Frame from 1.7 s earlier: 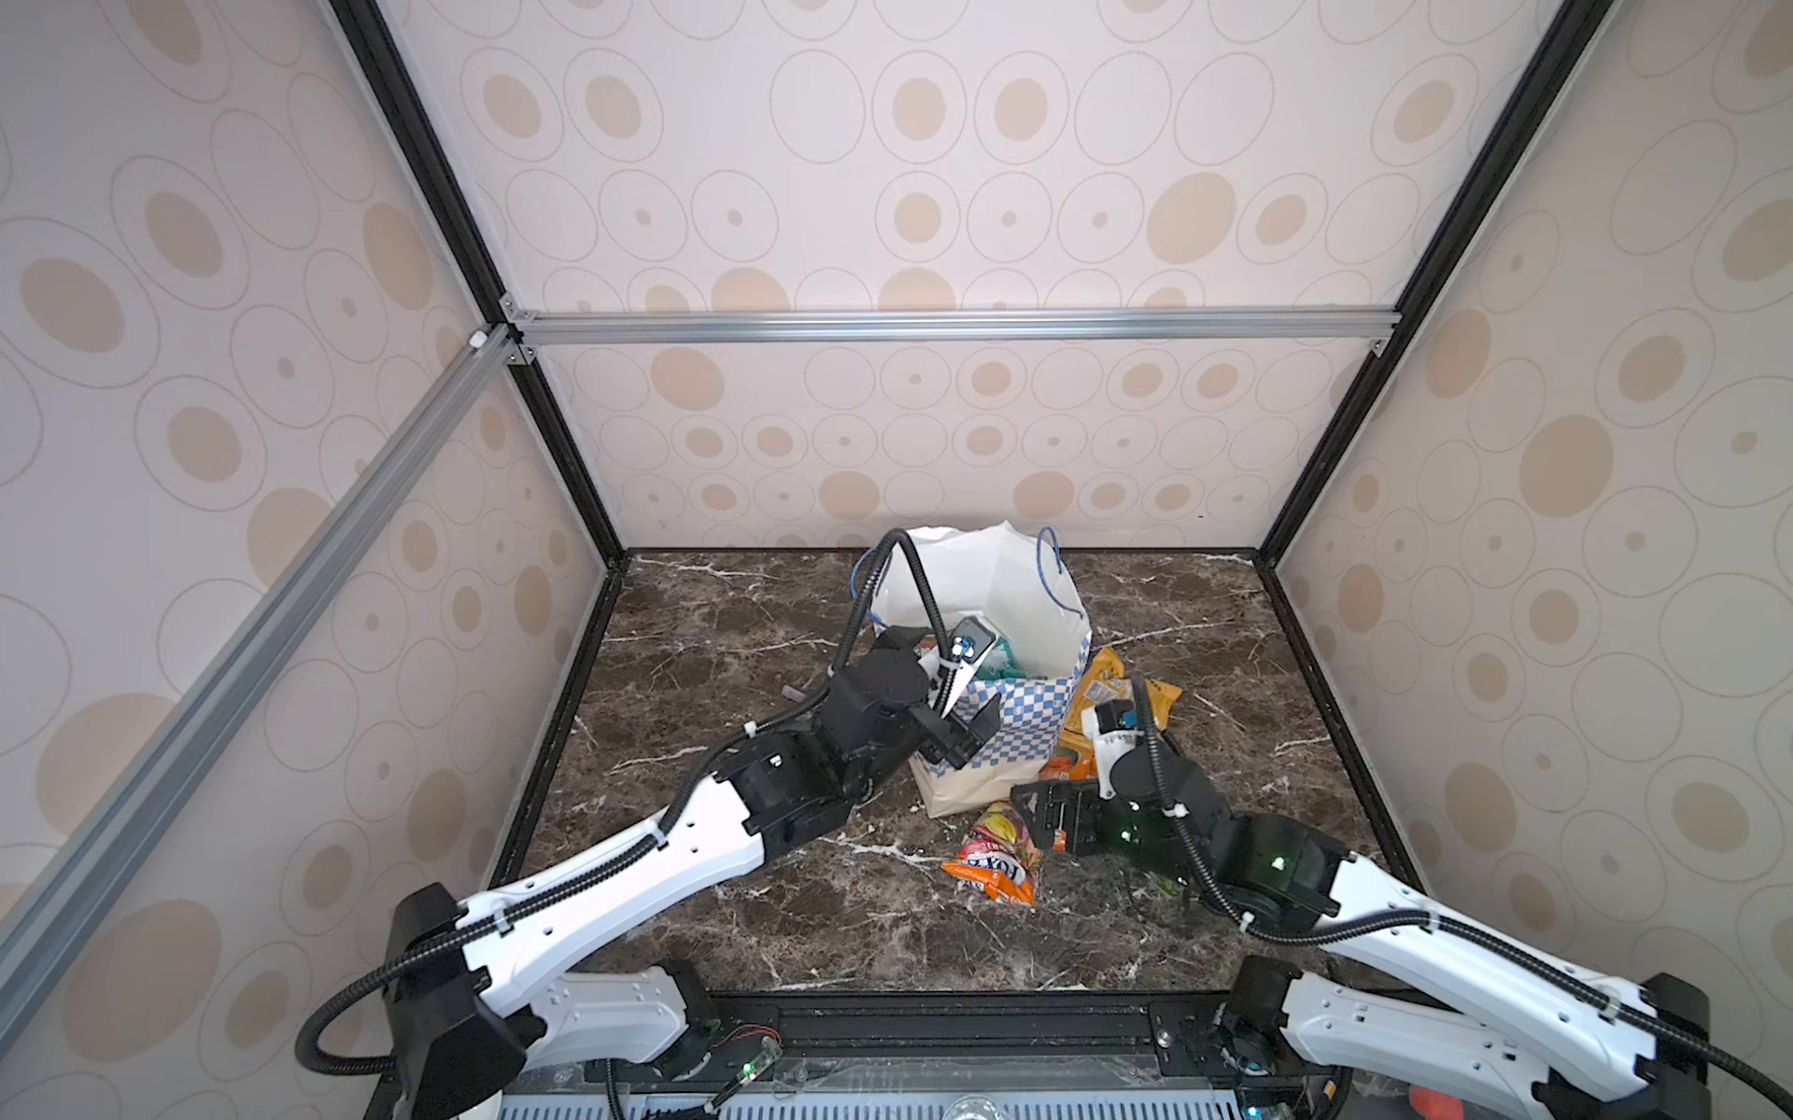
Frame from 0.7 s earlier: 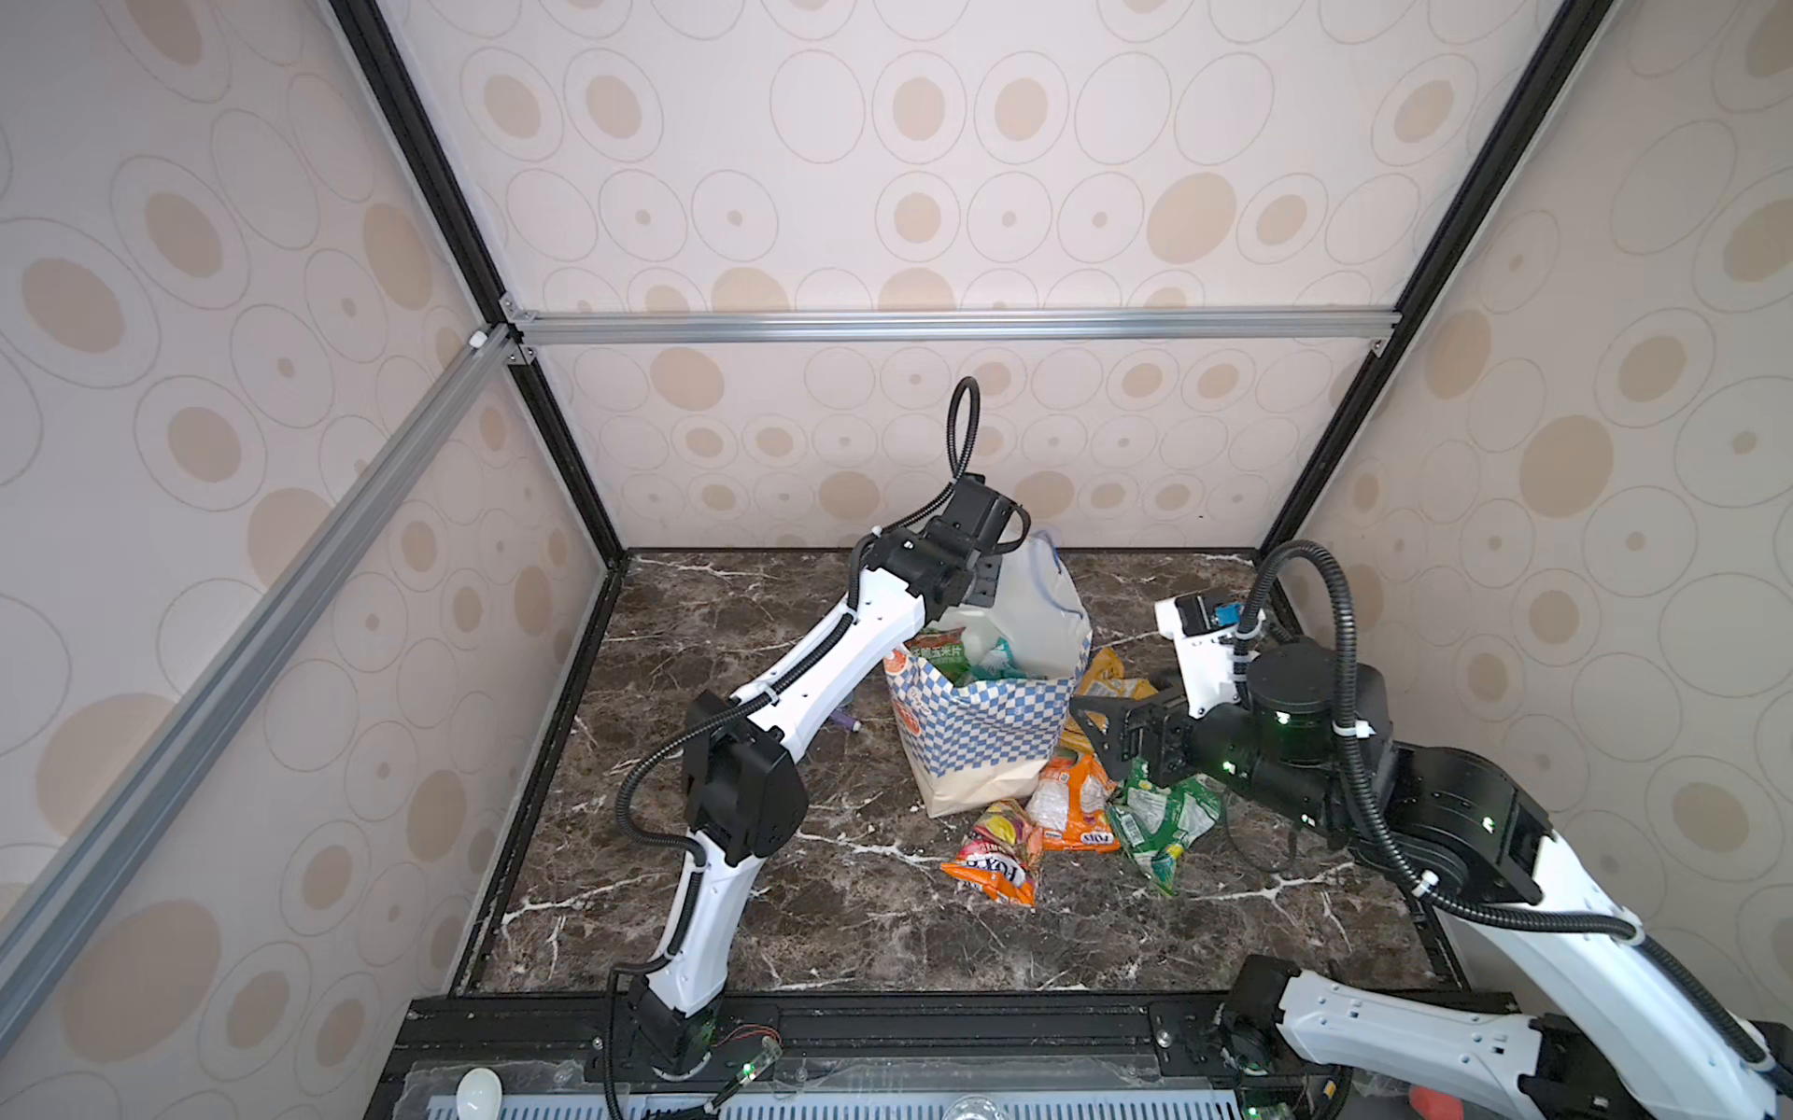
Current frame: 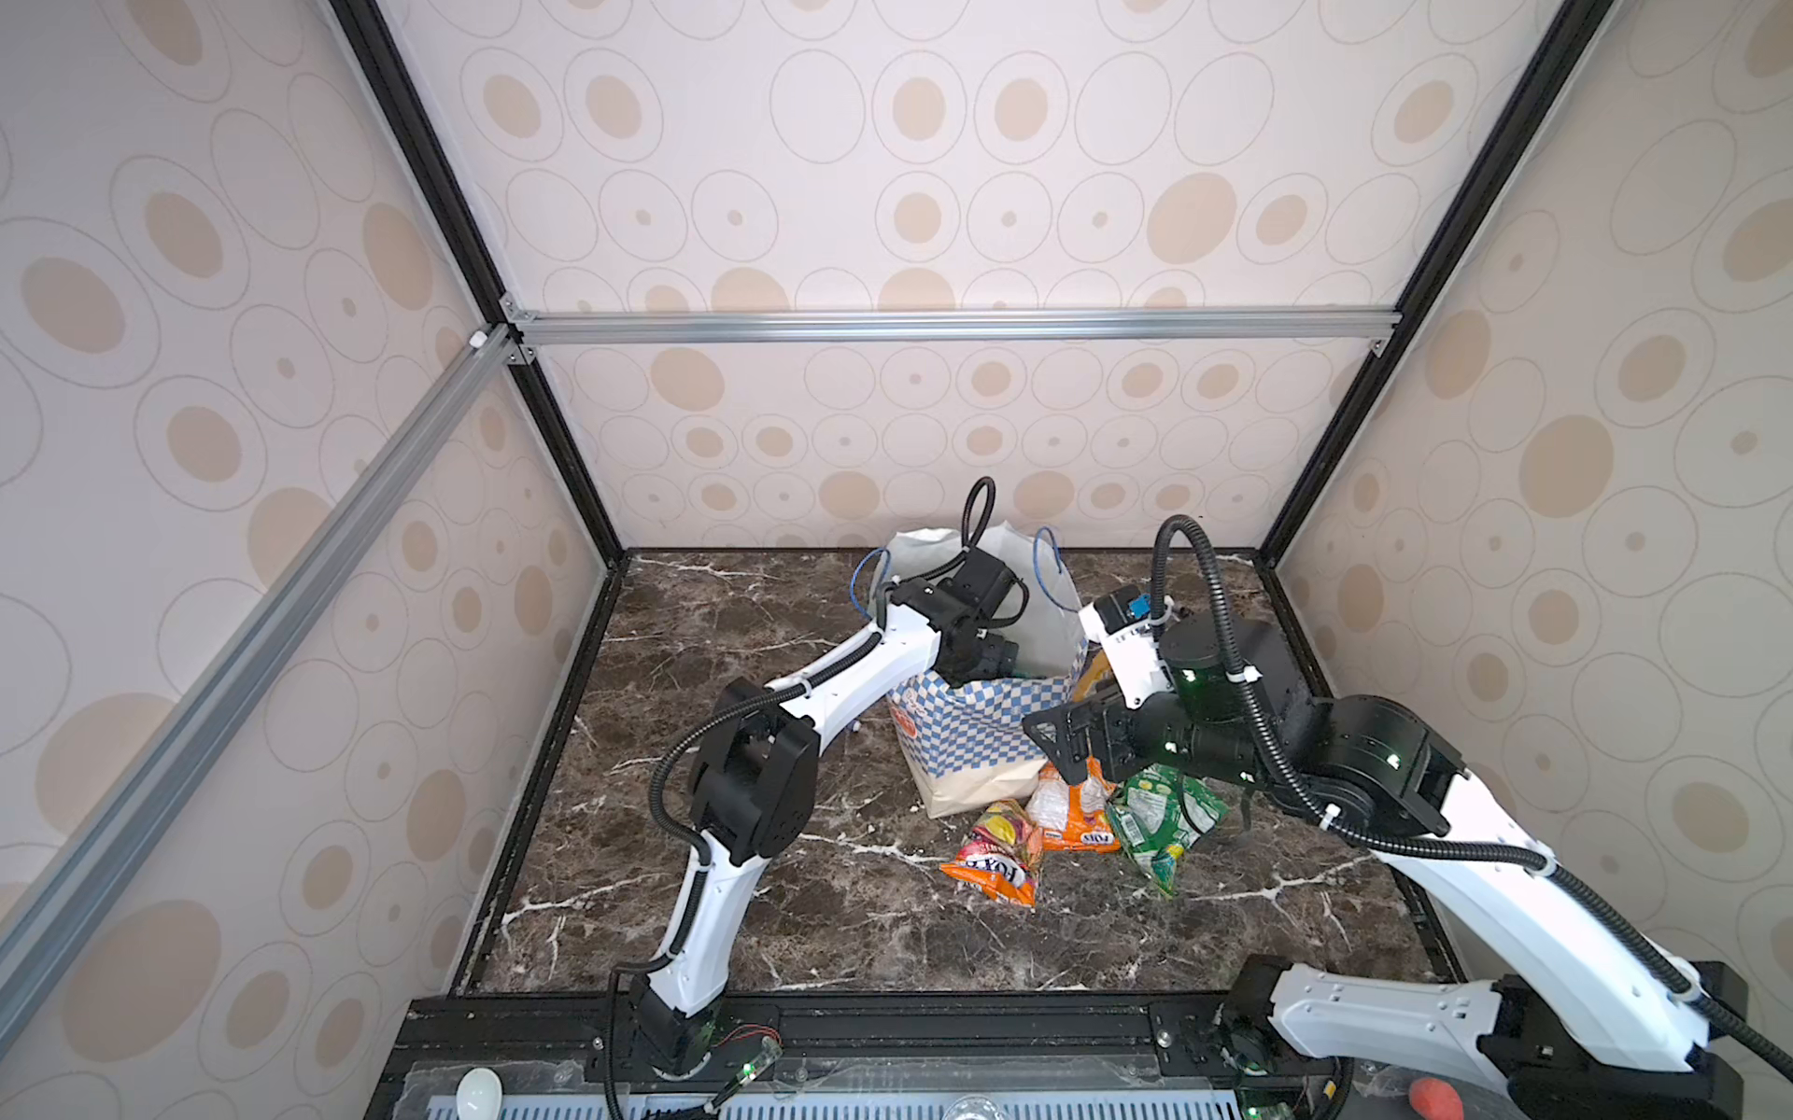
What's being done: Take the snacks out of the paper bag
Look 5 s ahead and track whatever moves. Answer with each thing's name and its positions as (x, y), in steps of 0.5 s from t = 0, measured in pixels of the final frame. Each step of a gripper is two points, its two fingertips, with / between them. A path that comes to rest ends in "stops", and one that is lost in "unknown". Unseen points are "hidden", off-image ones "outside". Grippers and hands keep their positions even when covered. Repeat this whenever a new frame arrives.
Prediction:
teal snack packet: hidden hidden hidden hidden hidden (997, 675) (1003, 636) (1008, 614) (1014, 584) (961, 541) (853, 577)
left gripper: (975, 686)/(1009, 680) (981, 690)/(1012, 684) (983, 692)/(1012, 686) (987, 692)/(1007, 688) (991, 692)/(1004, 689) (982, 679)/(993, 676) (983, 633)/(994, 633) (991, 614)/(1002, 614) (994, 590)/(1006, 590) (938, 559)/(949, 557) (825, 607)/(836, 604)
right gripper: (1023, 720)/(1031, 731) (1025, 720)/(1033, 731) (1025, 720)/(1034, 731) (1023, 720)/(1032, 731) (1018, 720)/(1027, 731) (1017, 717)/(1025, 728) (1017, 709)/(1023, 720) (1019, 703)/(1025, 714) (1020, 700)/(1025, 711) (1026, 690)/(1031, 701) (1026, 678)/(1031, 690)

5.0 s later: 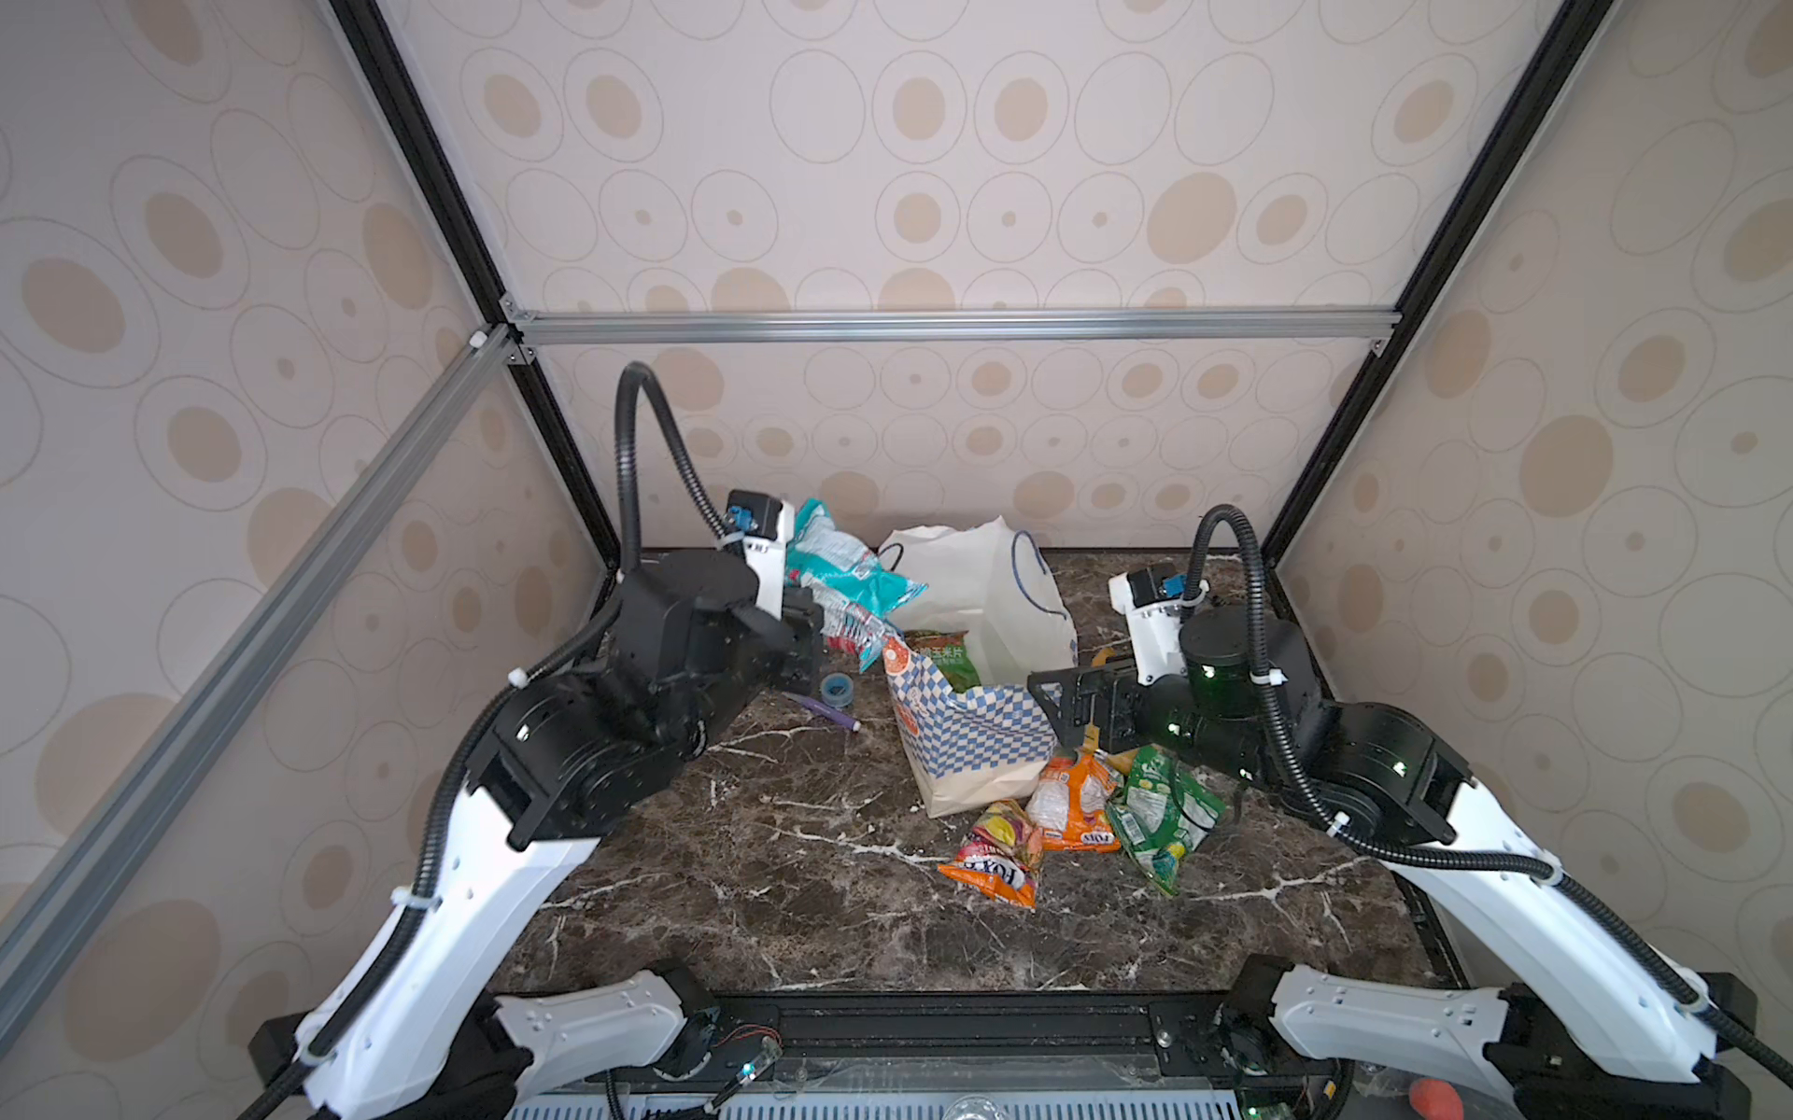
teal snack packet: (843, 582) (821, 748) (857, 812) stops
left gripper: (815, 613)/(826, 610) (793, 767)/(804, 770) (838, 818)/(849, 826) (842, 737)/(858, 759) (855, 666)/(875, 697) (901, 637)/(924, 655) (946, 608)/(973, 613) (952, 648)/(982, 651) (952, 686)/(983, 688) (957, 692)/(988, 691) (966, 697)/(995, 694)

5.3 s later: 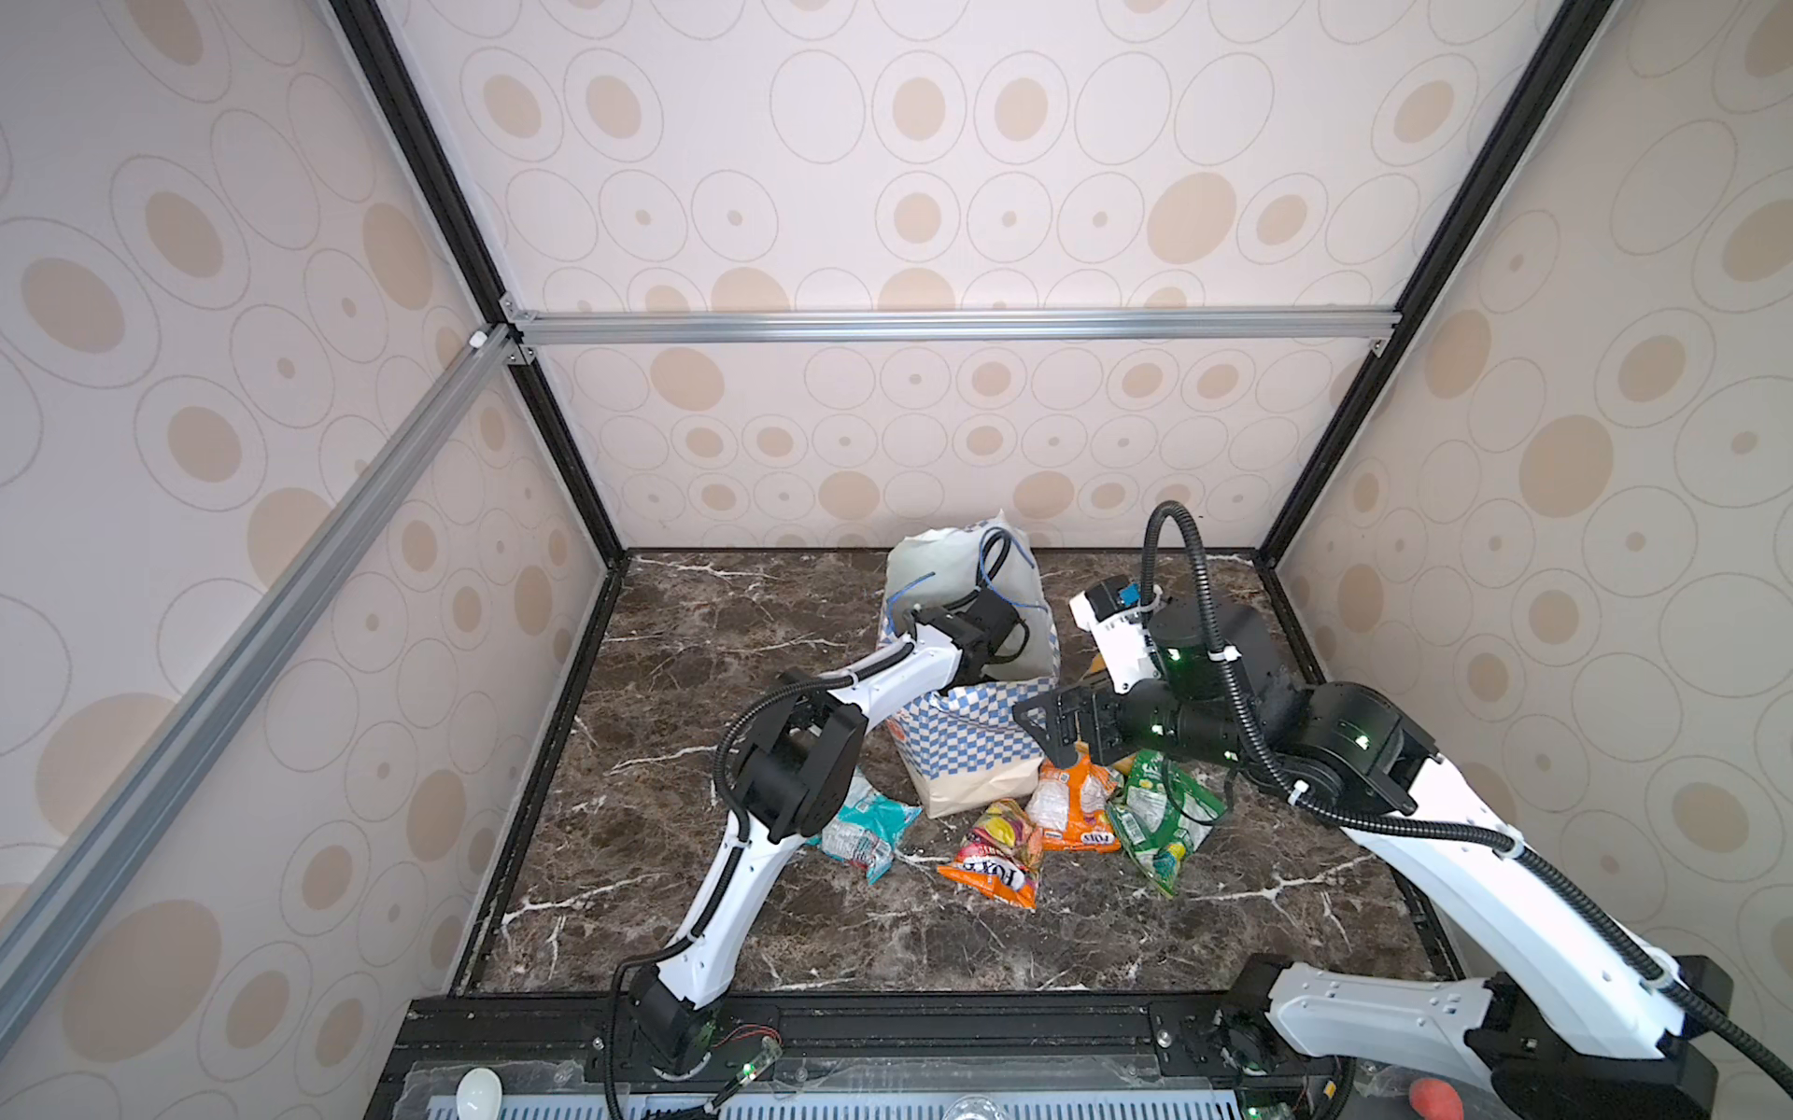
light green and orange snack packet: hidden hidden (952, 675) (953, 676) (955, 680) hidden hidden hidden (969, 686) (962, 662) (959, 628)
left gripper: (981, 697)/(1003, 692) (967, 694)/(981, 694) (967, 638)/(981, 641) (956, 619)/(986, 622) (963, 679)/(996, 683) (969, 696)/(1002, 693) (969, 700)/(996, 697) (974, 700)/(987, 697) (973, 685)/(984, 685) (970, 654)/(981, 654) (967, 615)/(978, 615)

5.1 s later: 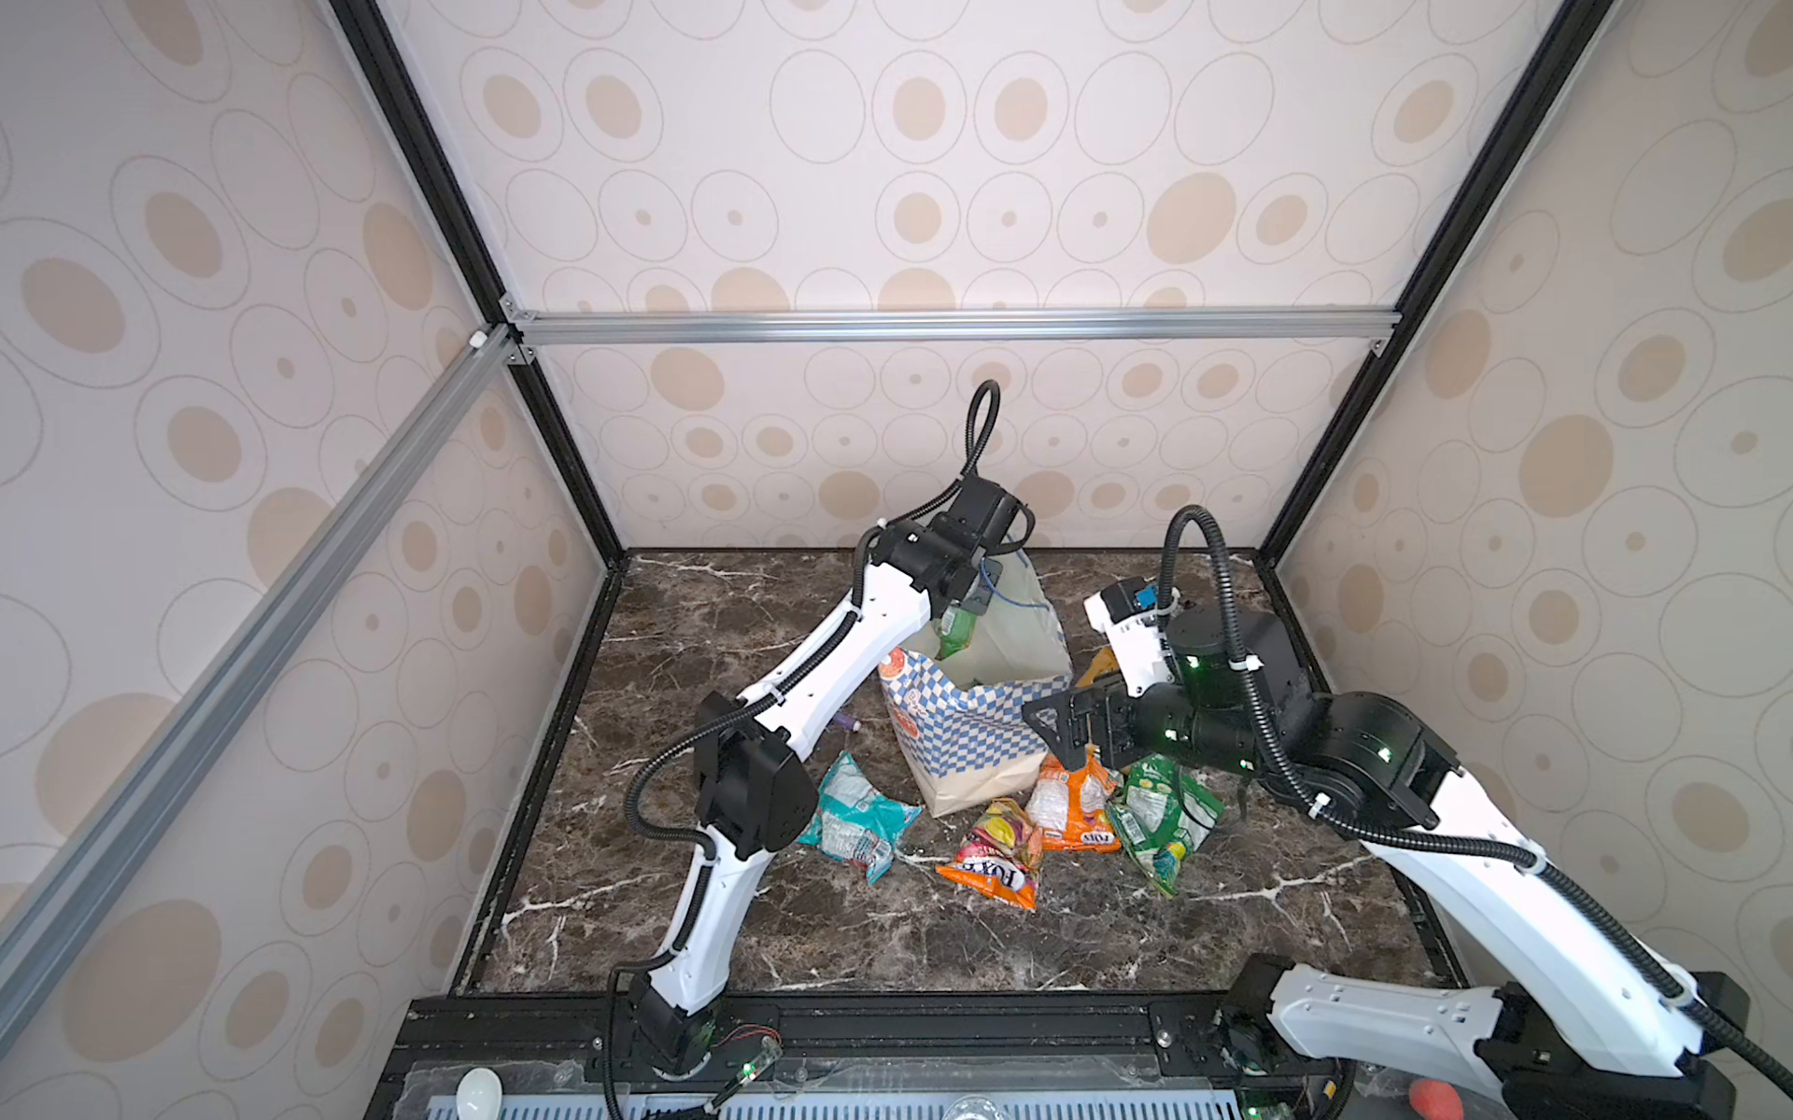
light green and orange snack packet: (958, 622) (950, 613) (931, 578) (908, 552) hidden (793, 532) (794, 675) (796, 789) stops
left gripper: (967, 608)/(978, 608) (961, 602)/(972, 602) (949, 569)/(960, 569) (933, 538)/(944, 538) (868, 506)/(879, 506) (793, 521)/(804, 521) (779, 639)/(799, 640) (772, 731)/(801, 733) (795, 719)/(827, 718) (817, 685)/(844, 686) (838, 637)/(854, 644)
right gripper: (1020, 703)/(1025, 714) (1020, 703)/(1025, 714) (1014, 703)/(1020, 714) (1014, 700)/(1020, 711) (1012, 700)/(1018, 711) (1009, 700)/(1014, 711) (1007, 702)/(1013, 713) (1005, 703)/(1011, 714) (1004, 703)/(1009, 714) (975, 683)/(984, 702) (928, 649)/(943, 682)

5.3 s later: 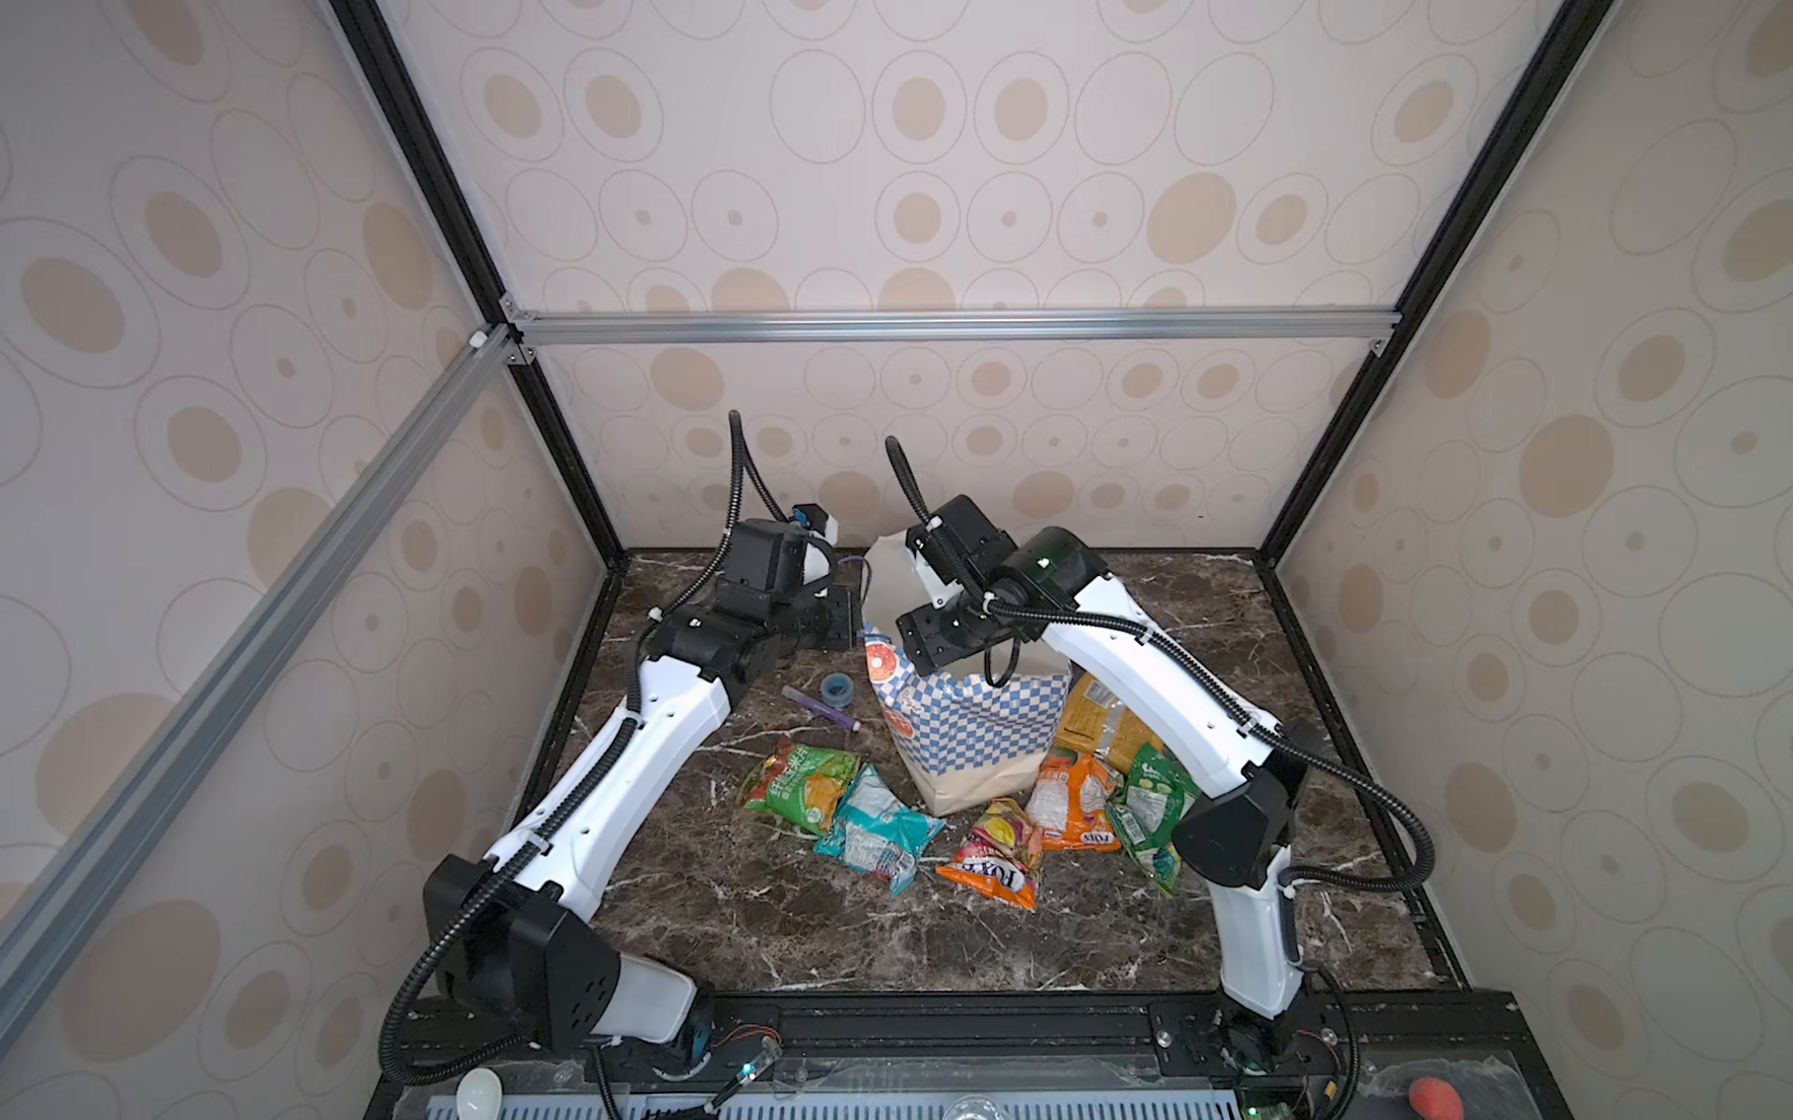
orange and yellow candy packet: hidden hidden hidden hidden hidden hidden hidden hidden hidden (950, 619) (933, 551)
left gripper: (852, 605)/(860, 616) (841, 622)/(849, 633) (842, 618)/(850, 629) (850, 595)/(858, 607) (859, 588)/(868, 600) (862, 589)/(870, 600) (866, 591)/(874, 602) (865, 588)/(876, 600) (864, 579)/(882, 593) (863, 570)/(887, 586) (841, 575)/(894, 589)
right gripper: (896, 627)/(916, 669) (886, 628)/(904, 673) (903, 603)/(920, 648) (895, 648)/(926, 679) (907, 681)/(935, 709) (911, 691)/(938, 713) (919, 693)/(937, 708) (931, 679)/(939, 691) (935, 642)/(942, 654) (938, 604)/(944, 618) (924, 535)/(926, 549)

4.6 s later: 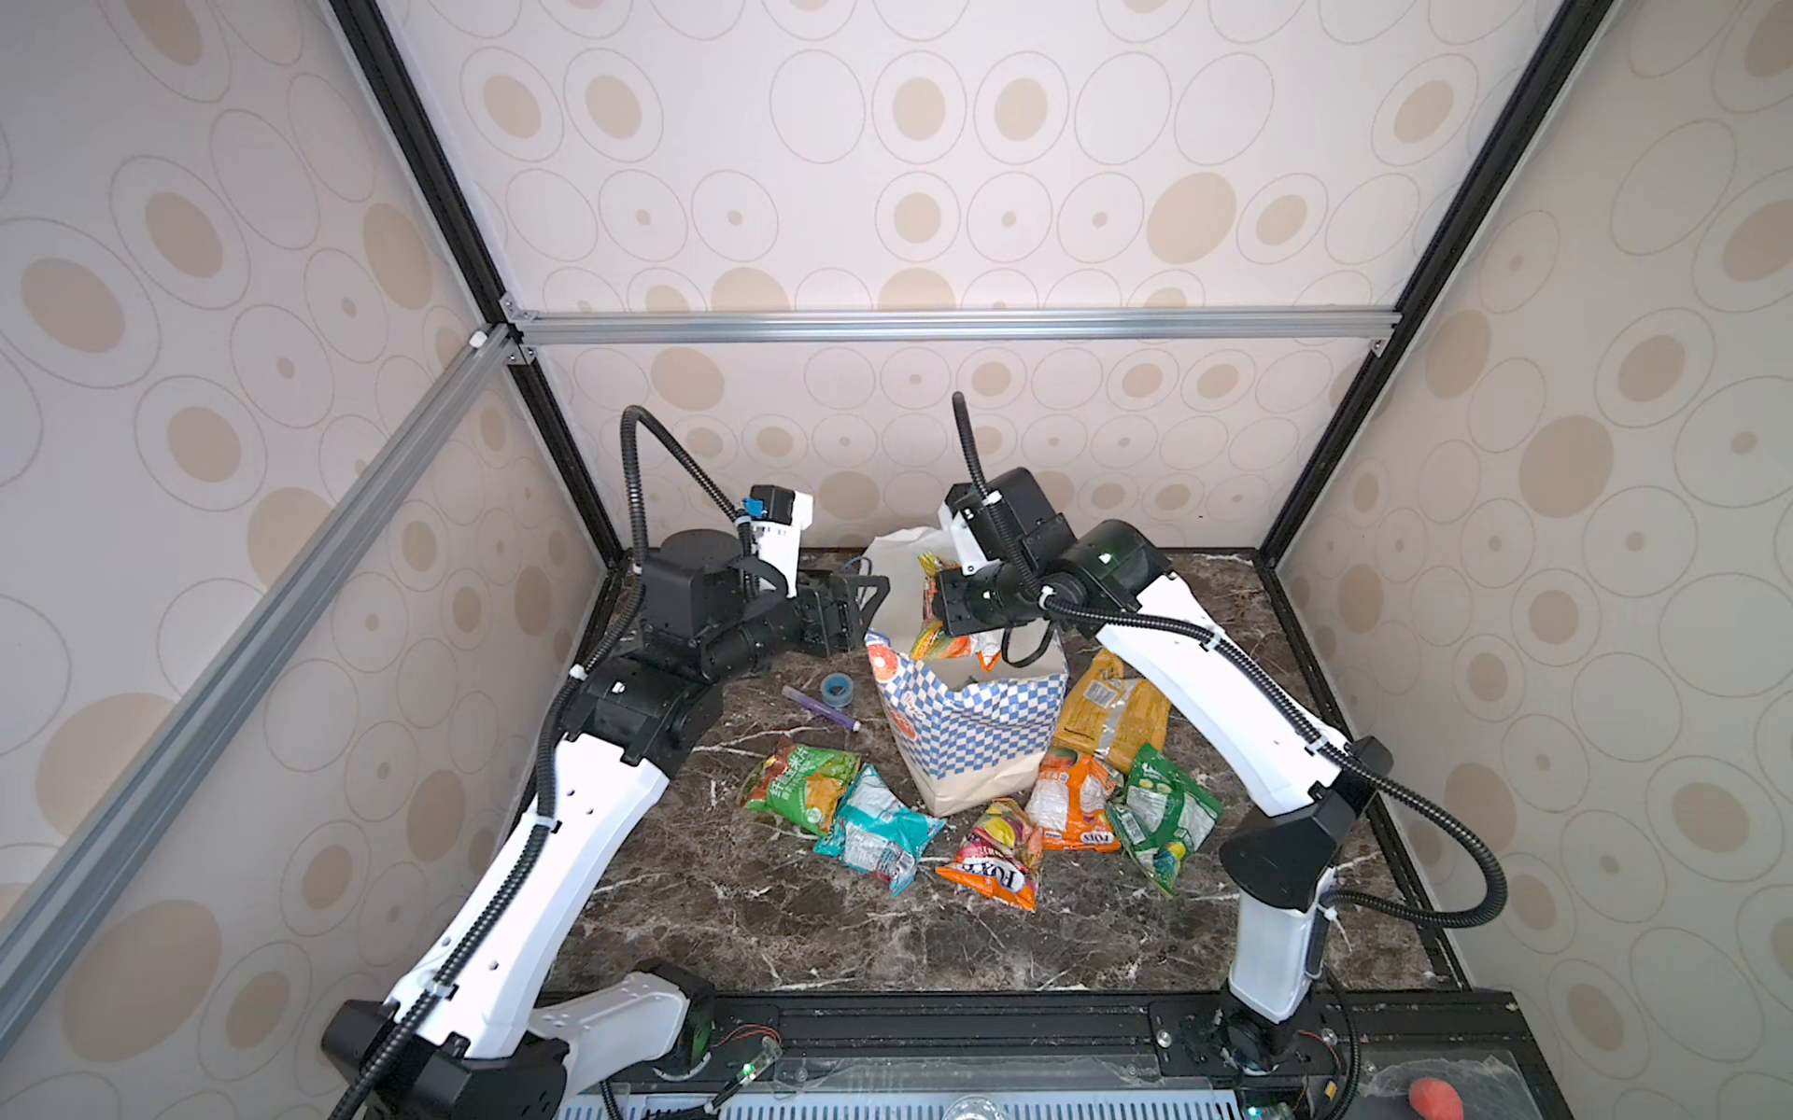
orange and yellow candy packet: (950, 619) (936, 544) (989, 526) (1097, 573) (1189, 663) (1190, 730) stops
left gripper: (863, 568)/(888, 585) (842, 575)/(899, 591) (882, 584)/(952, 615) (967, 616)/(1030, 657) (1025, 684)/(1066, 703) (1039, 726)/(1077, 743) (1048, 749)/(1082, 765) (1014, 706)/(1047, 714) (885, 566)/(916, 563) (868, 587)/(891, 592) (855, 605)/(871, 616)
right gripper: (938, 599)/(944, 613) (927, 528)/(930, 542) (983, 509)/(986, 523) (1093, 556)/(1095, 570) (1185, 645)/(1189, 659) (1184, 691)/(1192, 710) (1182, 678)/(1200, 715) (1159, 622)/(1178, 658) (1003, 554)/(1003, 577) (942, 565)/(945, 595) (894, 574)/(899, 610)

